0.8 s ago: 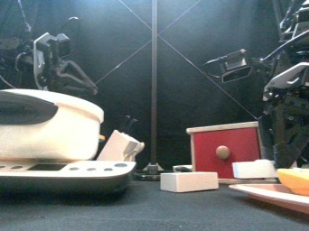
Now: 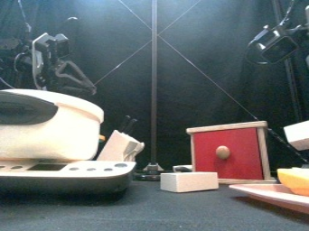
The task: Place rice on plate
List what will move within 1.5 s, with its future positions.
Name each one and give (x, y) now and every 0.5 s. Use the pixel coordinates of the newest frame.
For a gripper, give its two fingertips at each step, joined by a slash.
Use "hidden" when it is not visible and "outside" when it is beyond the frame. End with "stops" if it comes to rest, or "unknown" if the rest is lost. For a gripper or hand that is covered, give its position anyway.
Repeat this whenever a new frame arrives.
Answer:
robot's left gripper: (93, 94)/(94, 82) (89, 90)/(89, 78) stops

